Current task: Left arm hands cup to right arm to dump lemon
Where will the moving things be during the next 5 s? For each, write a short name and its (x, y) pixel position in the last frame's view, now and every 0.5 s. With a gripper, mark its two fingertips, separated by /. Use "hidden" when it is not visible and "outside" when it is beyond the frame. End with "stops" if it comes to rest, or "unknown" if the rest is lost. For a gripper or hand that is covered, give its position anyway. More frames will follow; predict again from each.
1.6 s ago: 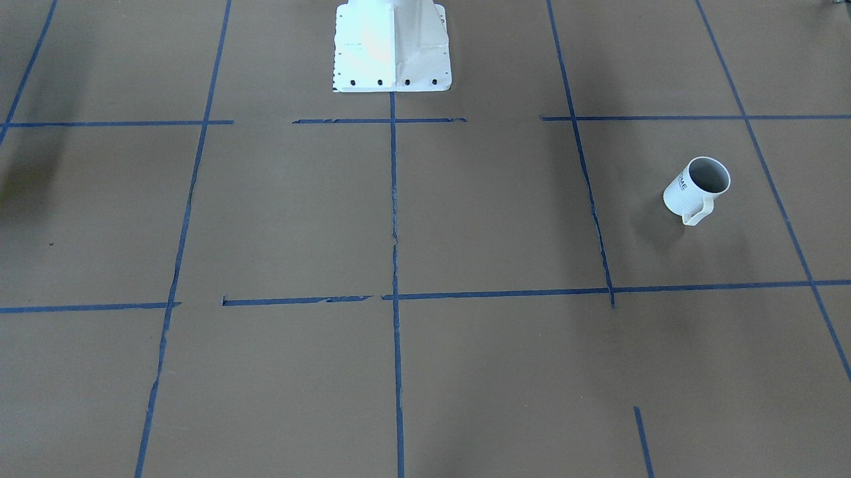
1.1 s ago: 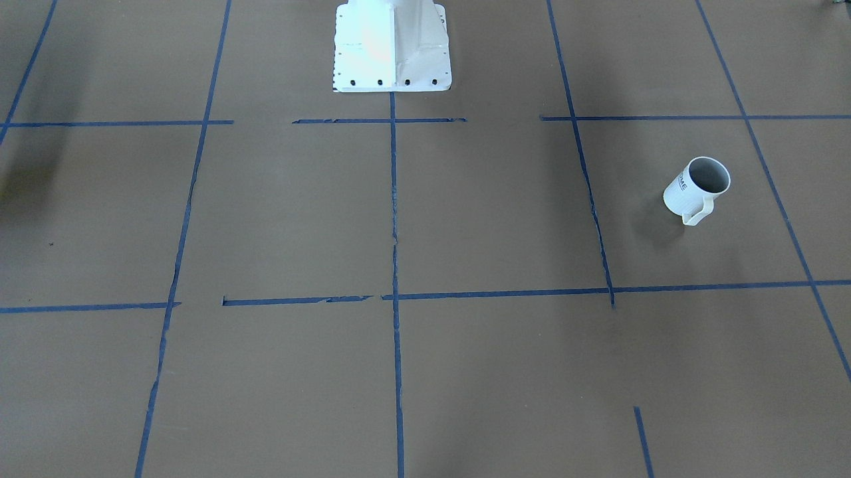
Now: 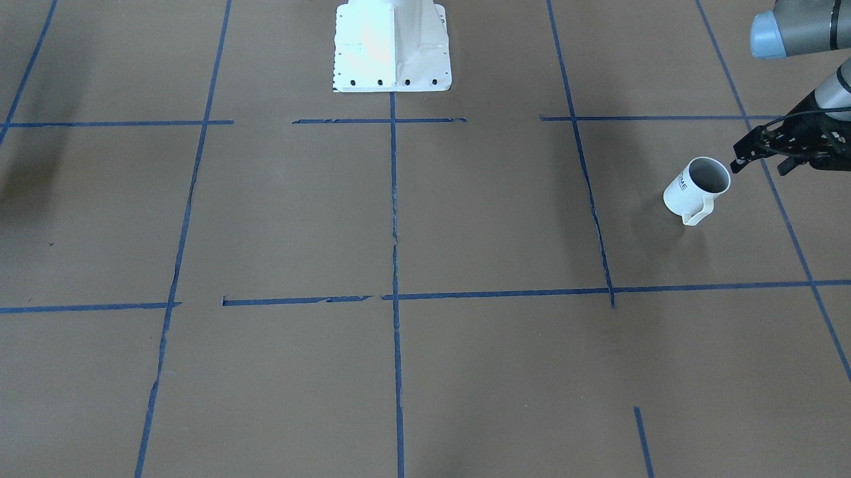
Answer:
white mug: (695, 190) (695, 190) (695, 190) (694, 190) (681, 190) (638, 203) (595, 216) (553, 223) (512, 221) (471, 215) (430, 191)
yellow-green lemon: hidden hidden hidden hidden hidden hidden hidden hidden hidden (464, 218) (423, 195)
robot's left gripper: (780, 170)/(735, 168) (759, 179)/(716, 176) (744, 180)/(715, 179) (727, 179)/(725, 178) (729, 172)/(728, 172) (711, 187)/(709, 187) (644, 199)/(643, 199) (574, 208)/(573, 208) (543, 209)/(541, 209) (494, 192)/(492, 192) (449, 167)/(448, 168)
robot's right gripper: outside outside outside outside outside outside (54, 185)/(1, 225) (220, 188)/(183, 235) (343, 170)/(311, 213) (395, 154)/(360, 192) (402, 153)/(366, 187)

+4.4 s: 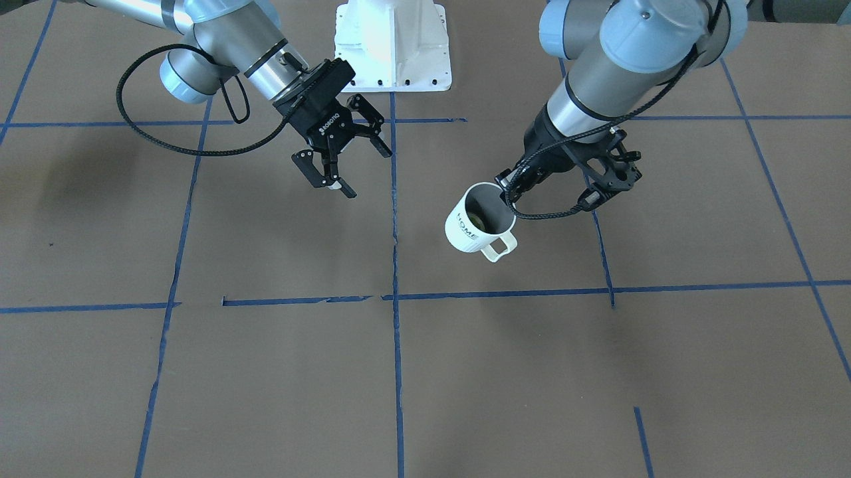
white mug: (480, 220) (439, 196) (404, 175) (398, 169) (391, 163) (385, 158) (384, 157) (384, 154) (383, 156) (315, 169) (229, 184)
yellow-green lemon: (473, 223) (432, 200) (397, 178) (391, 172) (384, 167) (379, 162) (378, 161) (379, 159) (378, 160) (313, 174) (231, 190)
robot's left gripper: (506, 197)/(505, 198) (456, 172)/(455, 172) (430, 154)/(428, 154) (418, 145)/(417, 146) (415, 141)/(413, 142) (410, 138)/(409, 139) (409, 137)/(408, 138) (413, 133)/(401, 138) (453, 124)/(412, 139) (530, 161)/(485, 168) (614, 194)/(565, 191)
robot's right gripper: (389, 156)/(355, 194) (402, 152)/(366, 187) (403, 152)/(366, 186) (404, 151)/(367, 185) (403, 151)/(367, 185) (403, 152)/(366, 186) (402, 152)/(366, 186) (403, 154)/(370, 185) (401, 155)/(368, 186) (377, 177)/(339, 206) (297, 207)/(251, 232)

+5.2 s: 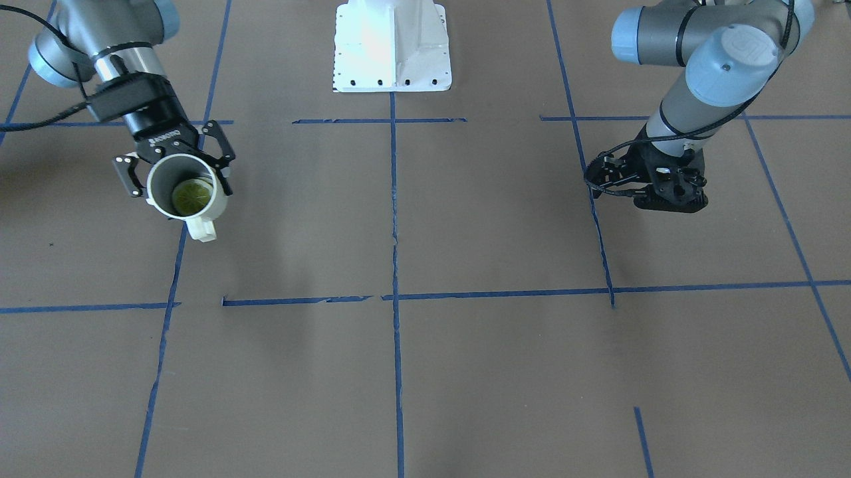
white mug: (187, 191) (105, 174) (23, 157) hidden hidden hidden hidden hidden hidden hidden hidden
robot's right gripper: (232, 199)/(181, 220) (109, 166)/(53, 185) (27, 156)/outside outside outside outside outside outside outside stops

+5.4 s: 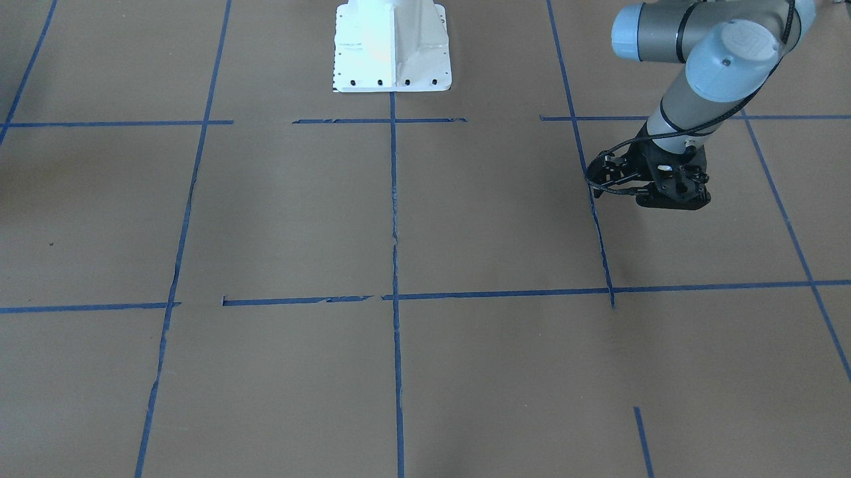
white mug: hidden hidden hidden hidden hidden hidden (278, 251) (336, 228) (394, 205) (410, 200) (411, 198)
robot's left gripper: (649, 195)/(598, 192) (650, 195)/(598, 192) (650, 194)/(599, 191) (647, 192)/(596, 188) (638, 191)/(586, 186) (602, 189)/(551, 183) (580, 181)/(530, 182) (529, 174)/(479, 183) (501, 185)/(452, 197) (480, 179)/(431, 188) (463, 175)/(424, 181)
robot's right gripper: outside outside outside outside outside (141, 274)/(85, 306) (309, 258)/(261, 280) (401, 217)/(356, 232) (422, 211)/(379, 224) (430, 207)/(387, 220) (430, 206)/(387, 219)

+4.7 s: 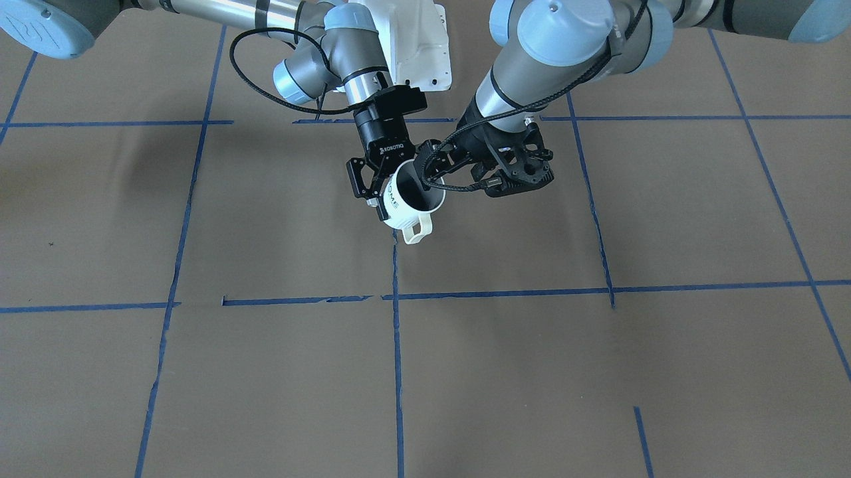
white mug: (411, 199) (412, 197) (413, 196) (413, 194) (414, 196) (415, 199) (418, 208) (422, 217) (475, 222) (556, 224) (638, 226)
robot's left gripper: (473, 176)/(426, 184) (453, 178)/(430, 181) (451, 179)/(431, 182) (445, 182)/(438, 183) (444, 184)/(442, 185) (443, 186)/(441, 187) (441, 187)/(439, 188) (445, 196)/(443, 196) (487, 248)/(486, 249) (617, 279)/(615, 279) (699, 234)/(697, 234)
robot's right gripper: (430, 207)/(387, 220) (430, 205)/(388, 219) (432, 202)/(390, 216) (433, 202)/(391, 215) (431, 200)/(385, 215) (430, 200)/(384, 215) (431, 198)/(386, 213) (431, 198)/(385, 213) (433, 194)/(388, 210) (432, 187)/(386, 204) (412, 214)/(364, 235)

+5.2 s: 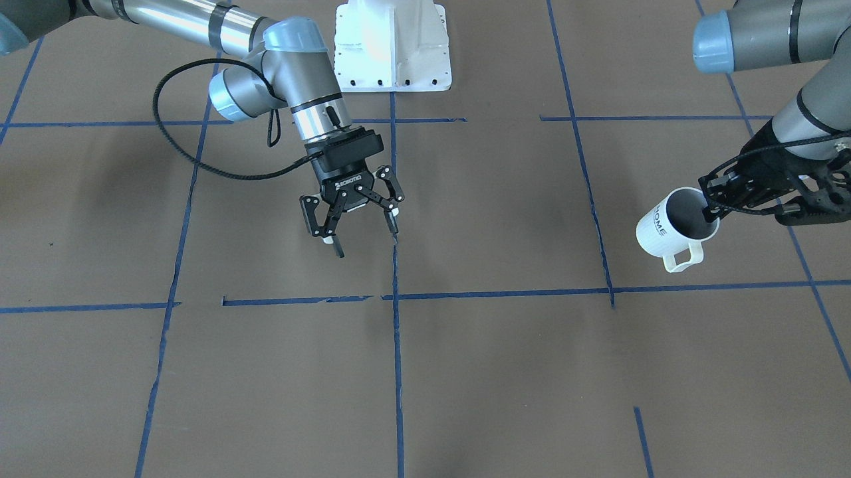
white mug: (677, 227) (699, 204) (710, 197) (720, 194) (722, 193) (708, 200) (695, 207) stops
robot's left gripper: (711, 215)/(709, 215) (734, 192)/(732, 192) (750, 172)/(748, 172) (758, 165)/(756, 165) (756, 187)/(754, 187) (727, 195)/(726, 195) (733, 193)/(713, 193) (802, 173)/(753, 166) outside outside outside
robot's right gripper: (390, 235)/(341, 257) (292, 260)/(234, 284) (147, 266)/(83, 290) (5, 235)/outside outside outside outside outside outside outside outside

